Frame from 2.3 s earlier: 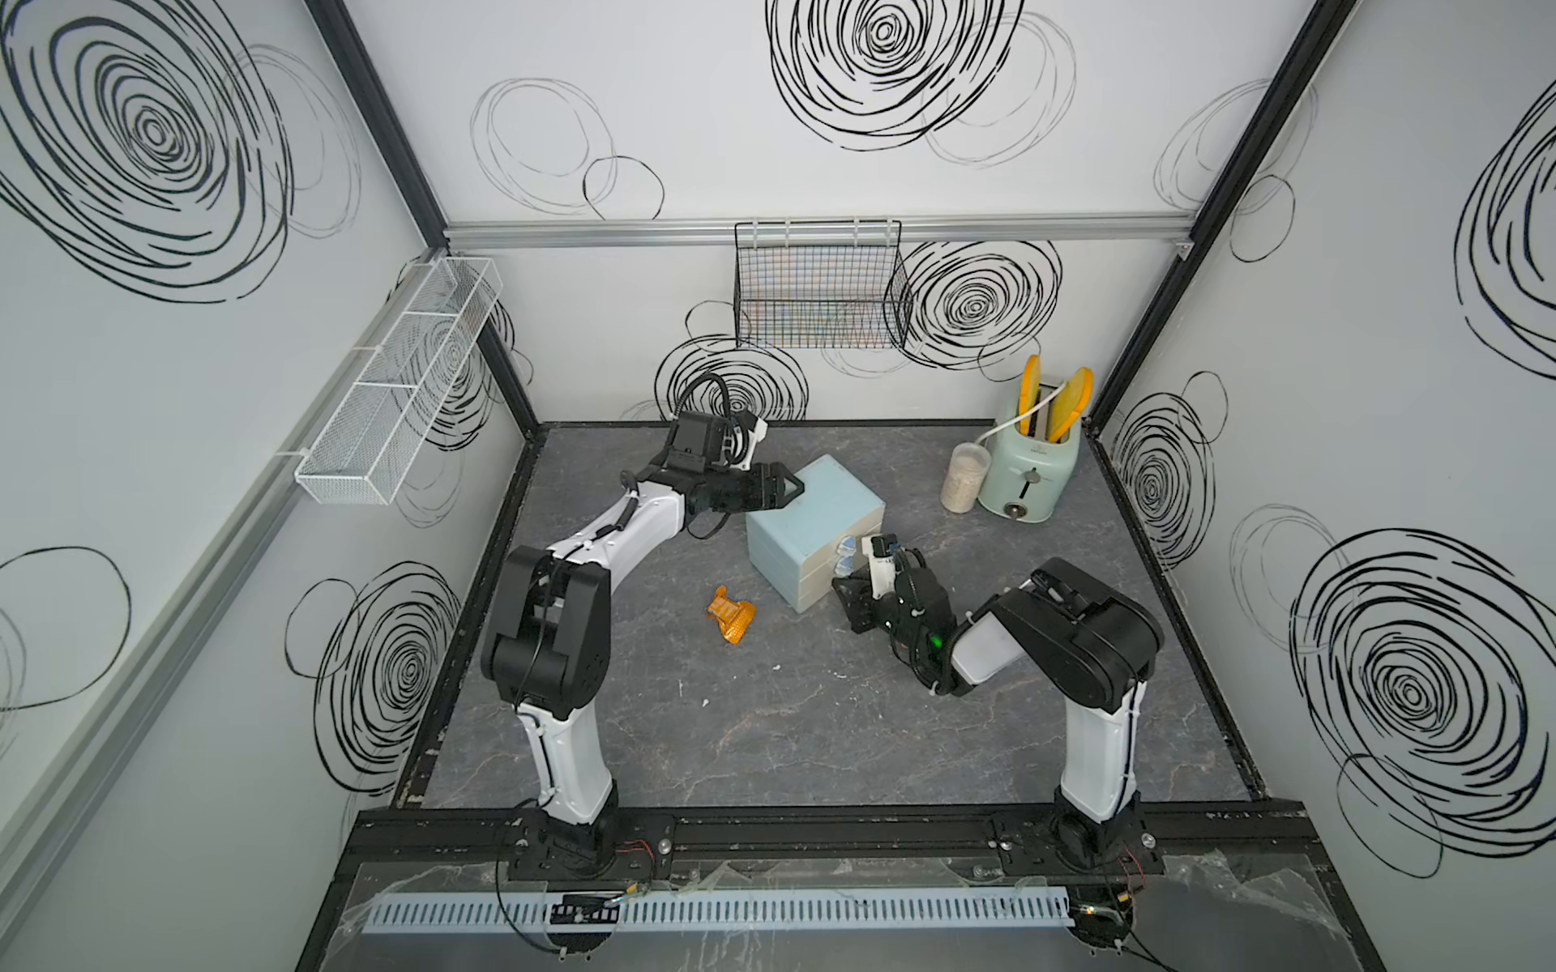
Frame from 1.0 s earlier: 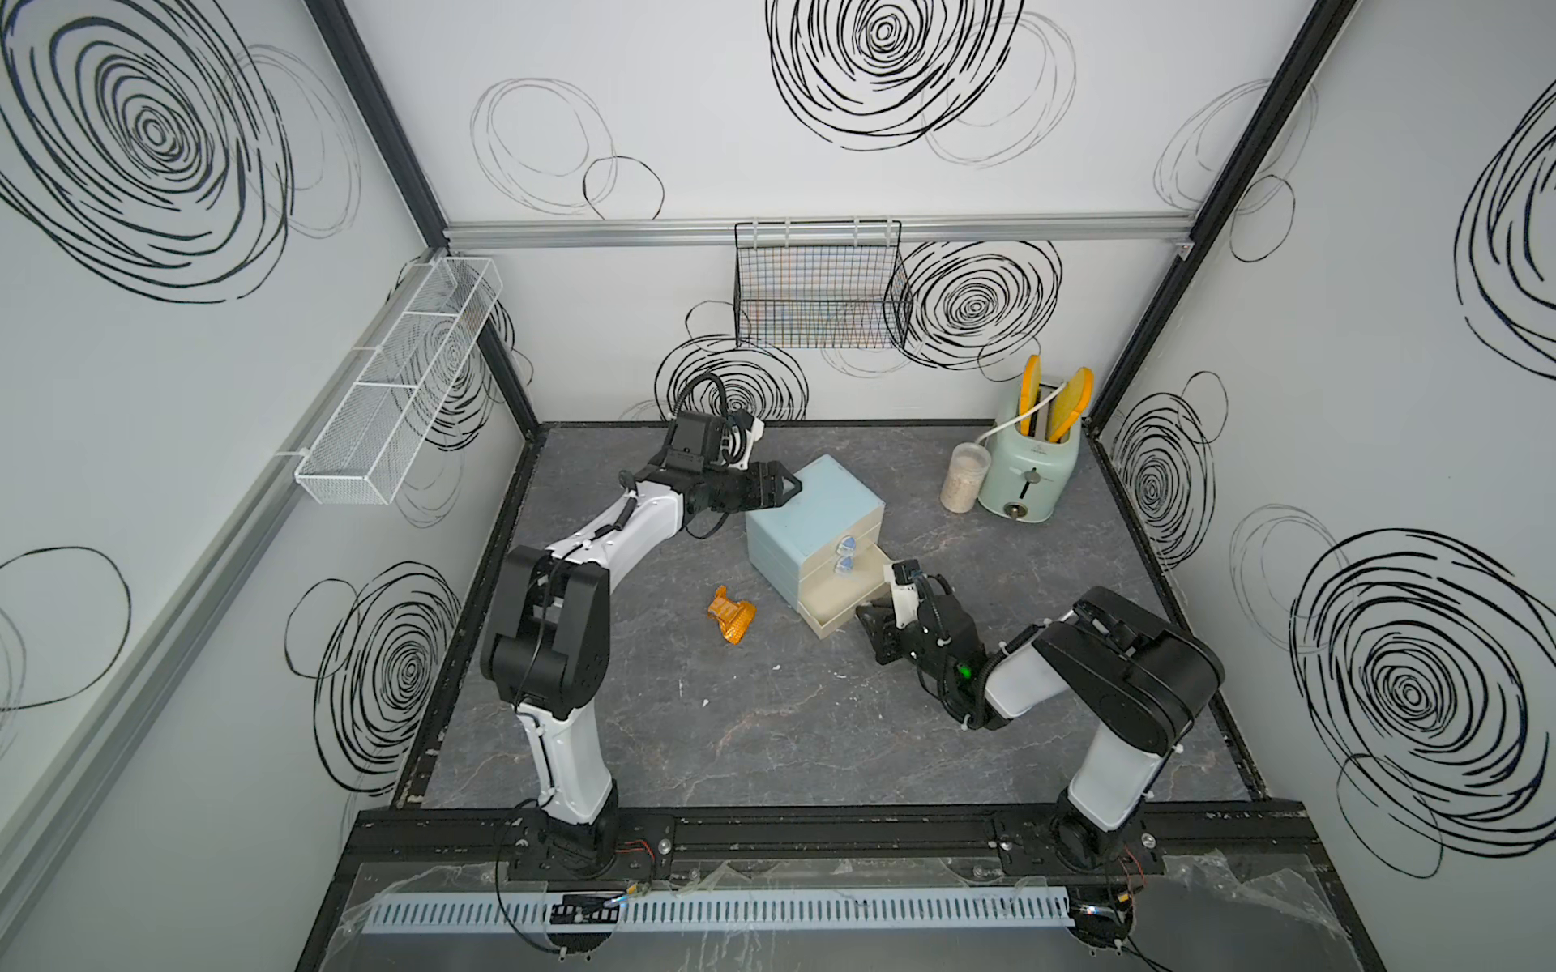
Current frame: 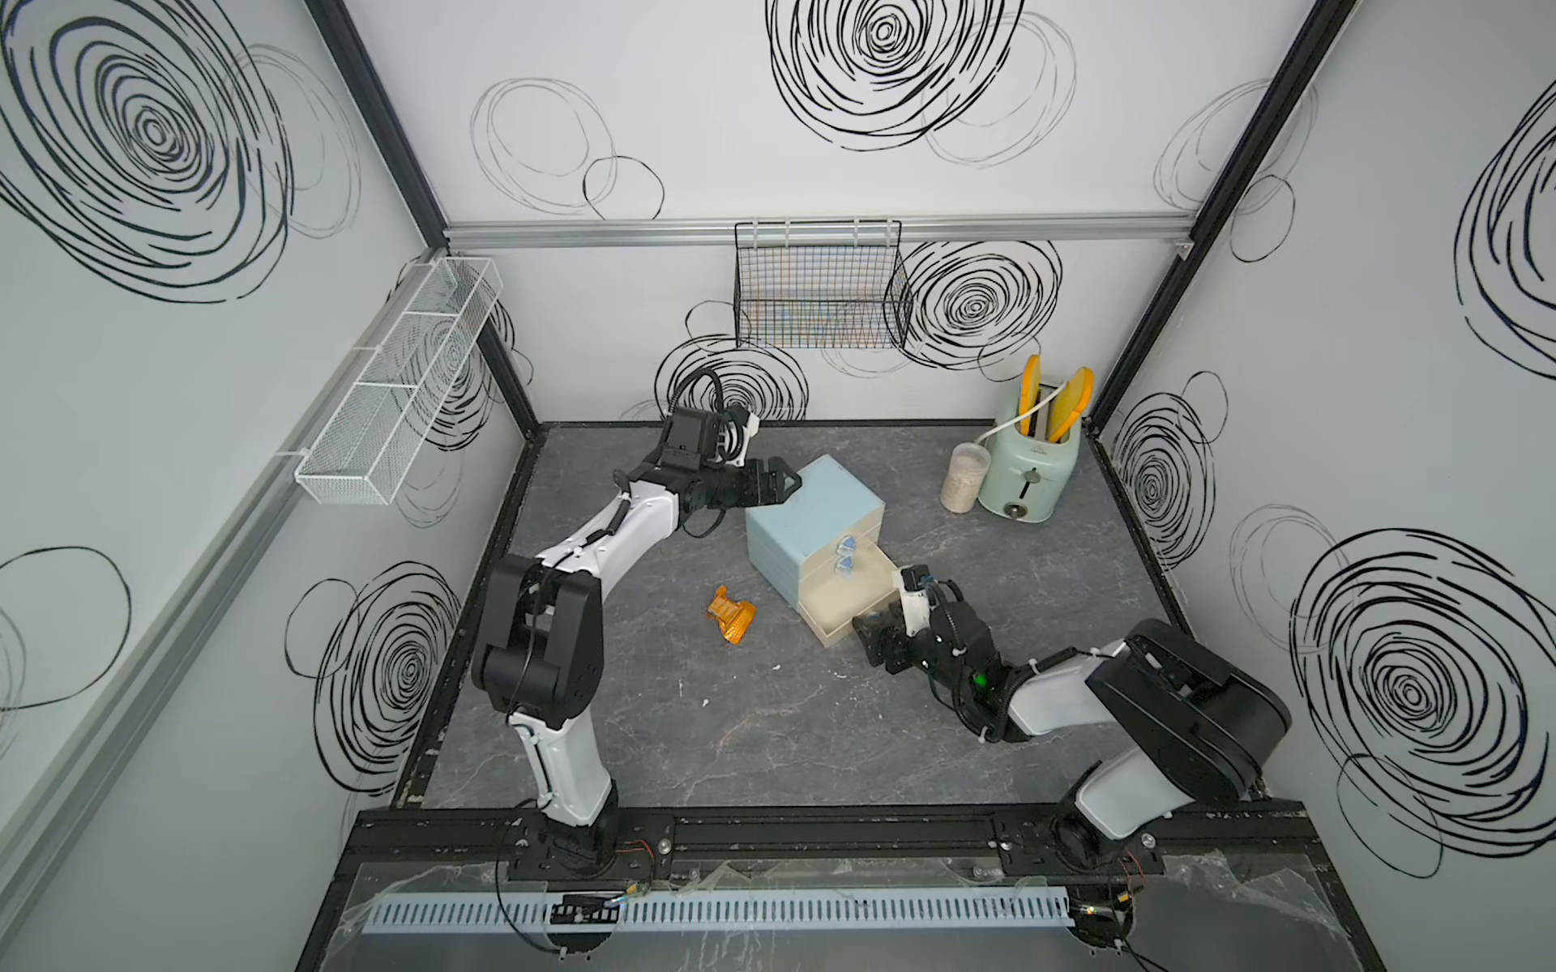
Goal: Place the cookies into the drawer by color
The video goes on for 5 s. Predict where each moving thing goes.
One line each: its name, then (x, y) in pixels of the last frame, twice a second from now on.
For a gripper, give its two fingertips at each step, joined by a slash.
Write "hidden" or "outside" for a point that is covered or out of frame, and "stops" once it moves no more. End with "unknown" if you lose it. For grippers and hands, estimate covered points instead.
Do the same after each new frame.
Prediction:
orange cookie packet: hidden hidden (924, 629) (924, 629) (924, 629) (924, 629) (924, 629) (924, 629) (924, 630) (923, 626) (907, 599)
robot's left gripper: (761, 487)/(801, 483) (712, 473)/(760, 472) (672, 505)/(723, 505) (667, 519)/(718, 520) (660, 518)/(710, 518) (657, 515)/(706, 514) stops
robot's right gripper: (854, 621)/(889, 608) (889, 603)/(930, 591) (945, 612)/(976, 614) (946, 627)/(961, 631) (948, 634)/(958, 637) (947, 634)/(958, 637) (912, 621)/(950, 624) (915, 626)/(955, 630) (918, 624)/(953, 626) (925, 617)/(951, 618) (899, 586)/(921, 584)

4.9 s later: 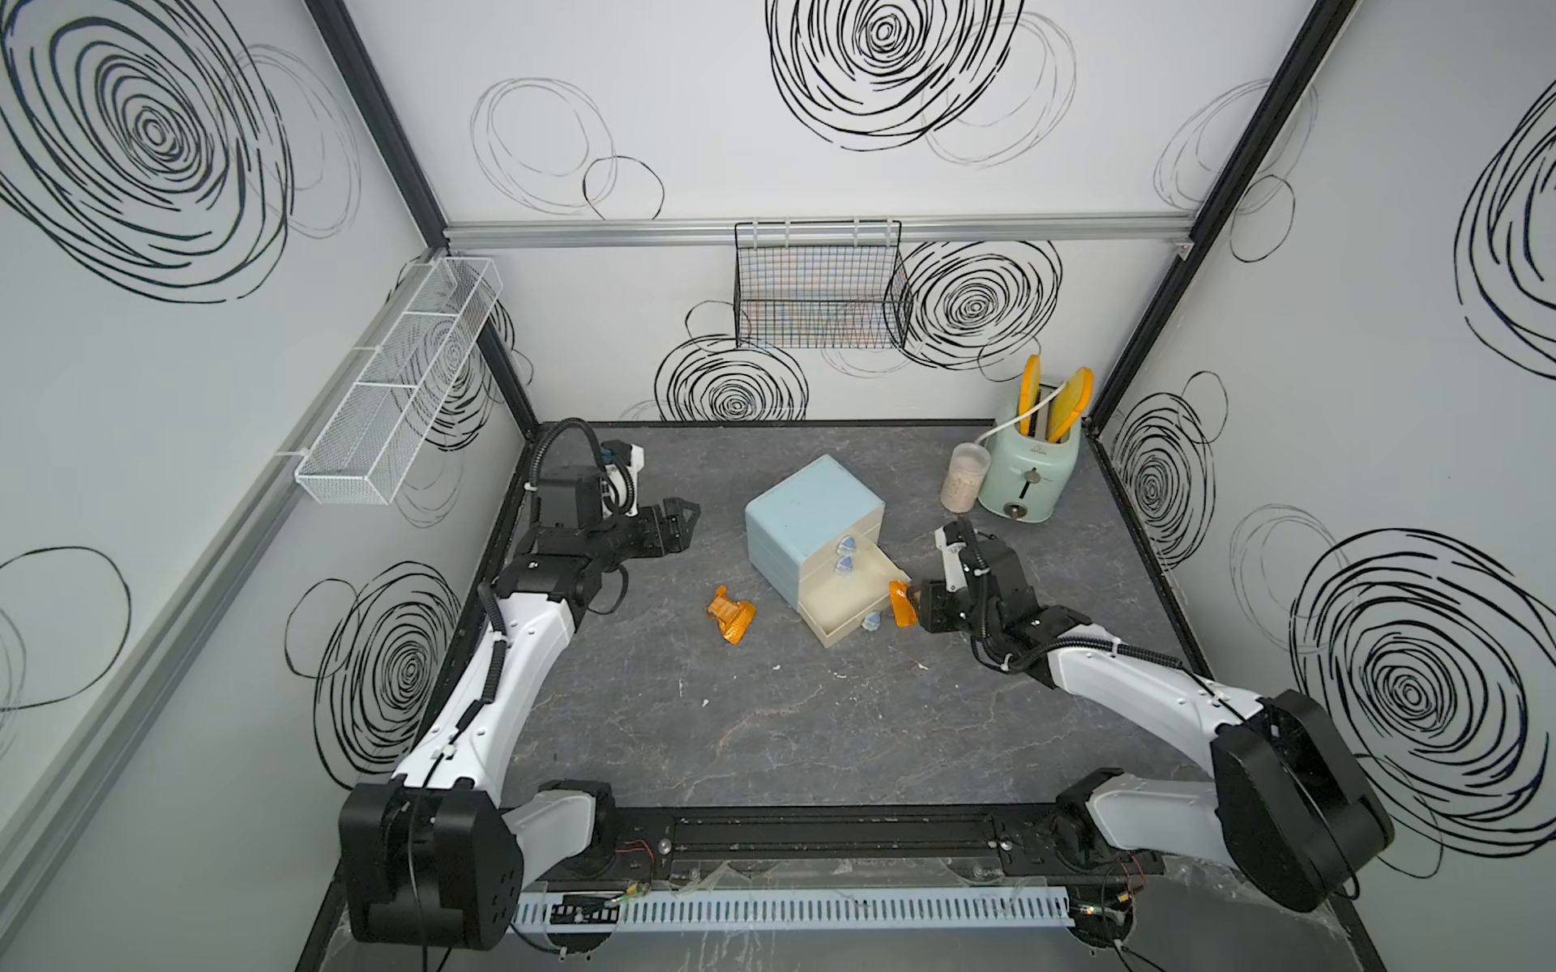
orange cookie packet: (912, 605) (896, 592) (882, 583) (873, 580) (856, 588) stops
robot's left gripper: (650, 513)/(698, 510) (652, 513)/(699, 510) (650, 514)/(697, 511) (650, 515)/(697, 511) (650, 516)/(697, 512) (660, 568)/(714, 560) (686, 611)/(741, 605) (694, 625)/(748, 620) (700, 612)/(753, 608) (703, 609)/(756, 615) (712, 607)/(751, 613)
robot's right gripper: (910, 593)/(933, 591) (872, 570)/(893, 566) (872, 570)/(894, 565) (871, 571)/(893, 567) (865, 565)/(899, 558) (909, 545)/(948, 539) (936, 555)/(974, 554) (939, 557)/(978, 556) (946, 557)/(985, 558) (953, 561)/(992, 564) (962, 564)/(1001, 568)

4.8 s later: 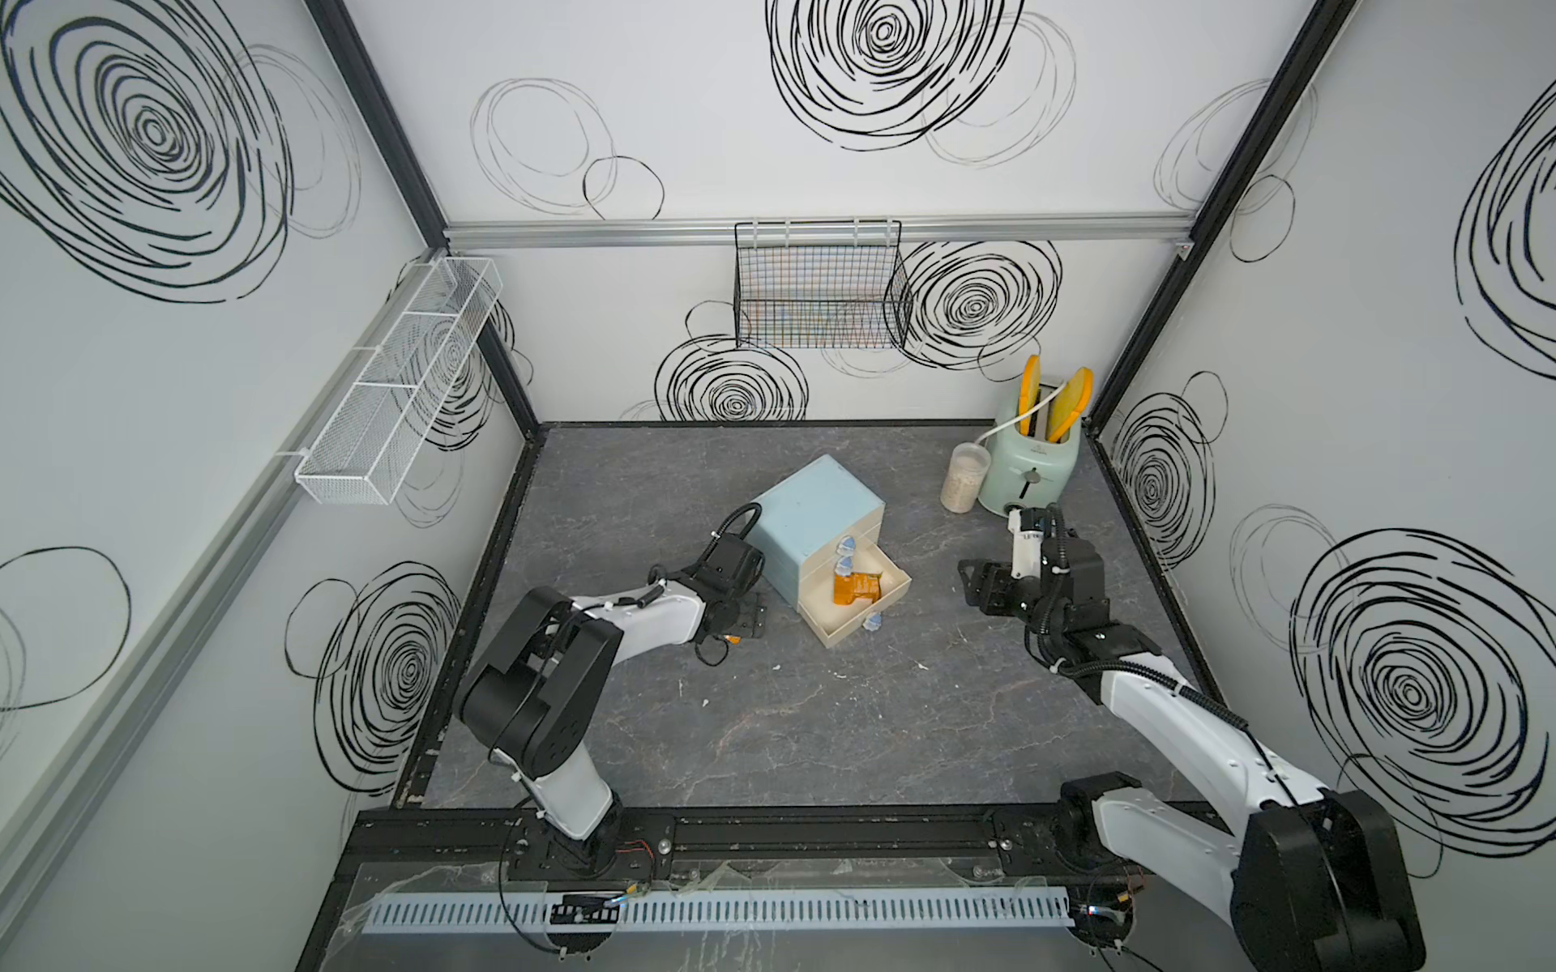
orange cookie packet: (732, 615) hidden hidden hidden hidden (853, 617) (850, 607) (843, 603) (839, 605) (837, 607) hidden
robot's left gripper: (706, 608)/(755, 615) (714, 607)/(744, 611) (700, 594)/(732, 596) (758, 610)/(790, 620) (808, 632)/(839, 642) (829, 612)/(862, 612) (825, 607)/(856, 600) (824, 597)/(855, 588) (821, 597)/(862, 584) (818, 597)/(865, 583) (822, 595)/(875, 600)

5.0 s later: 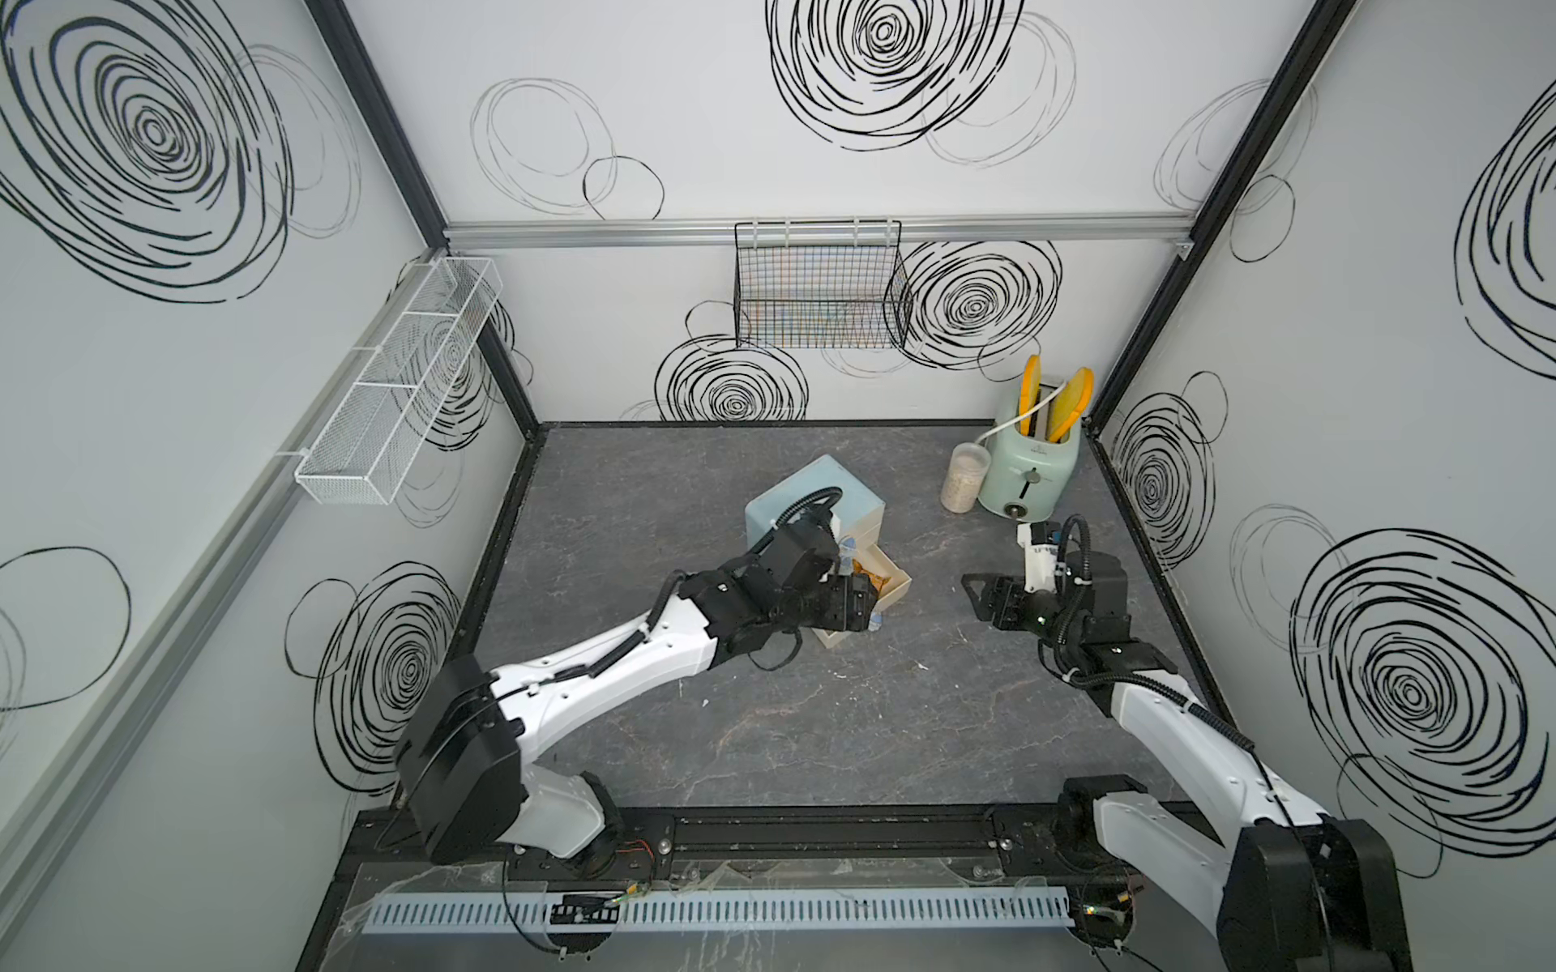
cream drawer: (851, 590) (851, 590) (851, 590) (851, 590) (845, 585) (831, 579) stops
robot's left gripper: (822, 590)/(875, 595) (710, 497)/(759, 496) (694, 492)/(733, 481) (730, 517)/(756, 508) (744, 516)/(770, 509) (751, 536)/(777, 530) (750, 538)/(778, 532) (701, 537)/(747, 529) (631, 547)/(685, 533) (593, 554)/(655, 539) (594, 553)/(656, 544)
robot's right gripper: (963, 579)/(998, 581) (944, 606)/(973, 608) (906, 637)/(930, 637) (885, 632)/(900, 631) (876, 613)/(891, 612) (863, 598)/(878, 597) (857, 595)/(875, 593) (878, 601)/(914, 598) (962, 558)/(1008, 565) (1051, 544)/(1103, 566) (1047, 564)/(1104, 582)

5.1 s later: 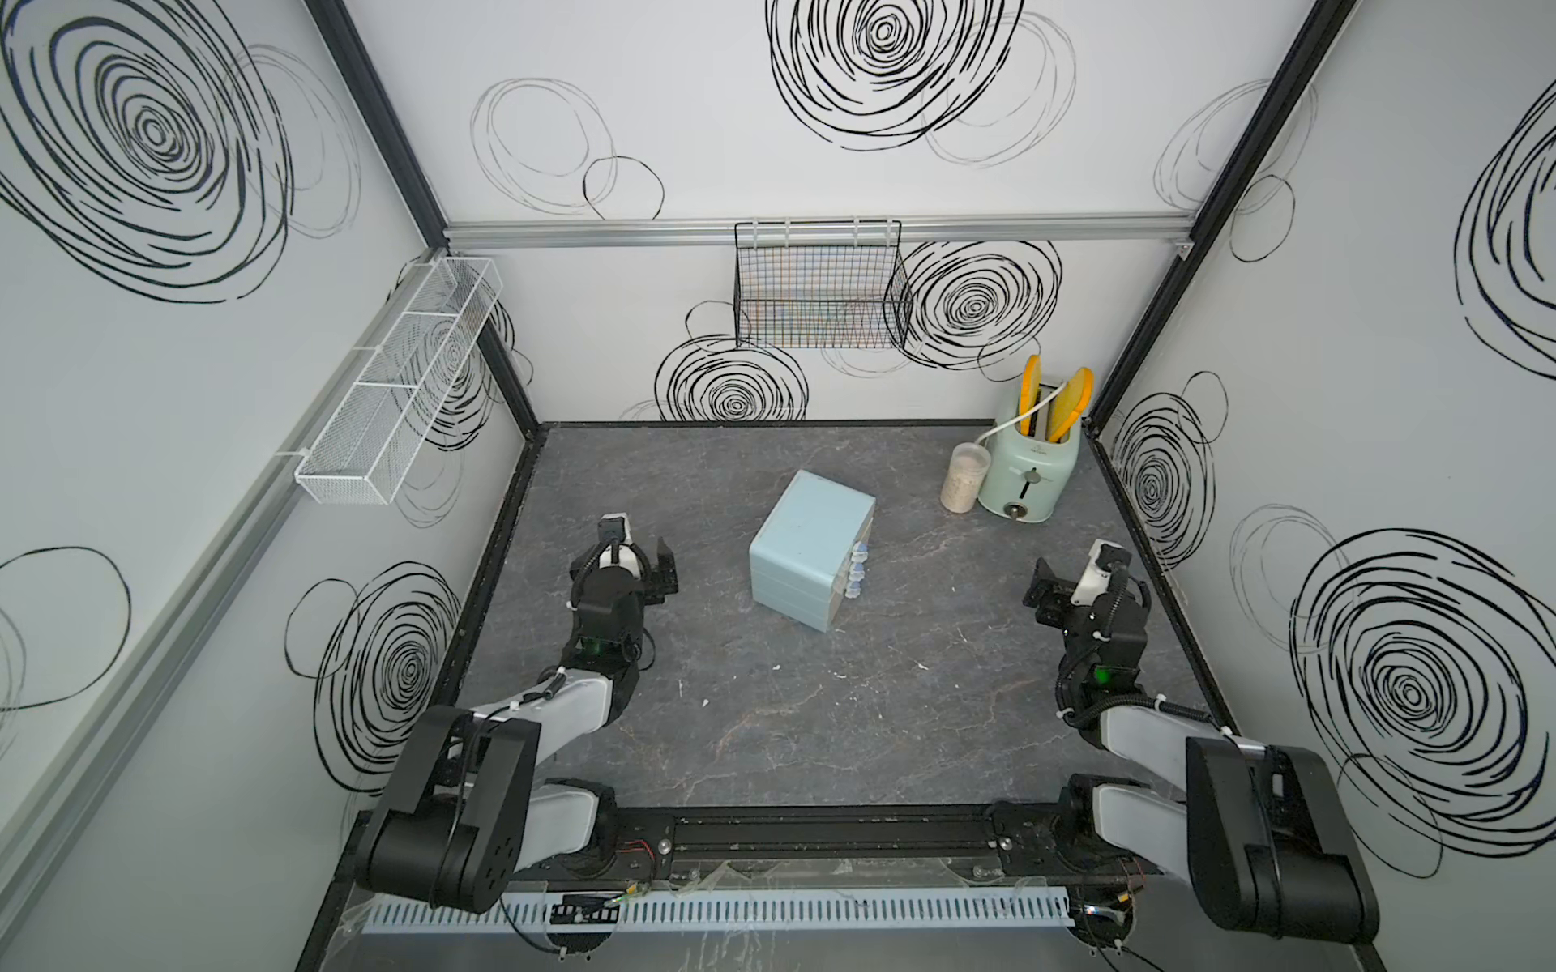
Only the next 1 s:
robot's right gripper: (1041, 561)/(1098, 576) (1020, 556)/(1076, 563) (1005, 554)/(1065, 556)

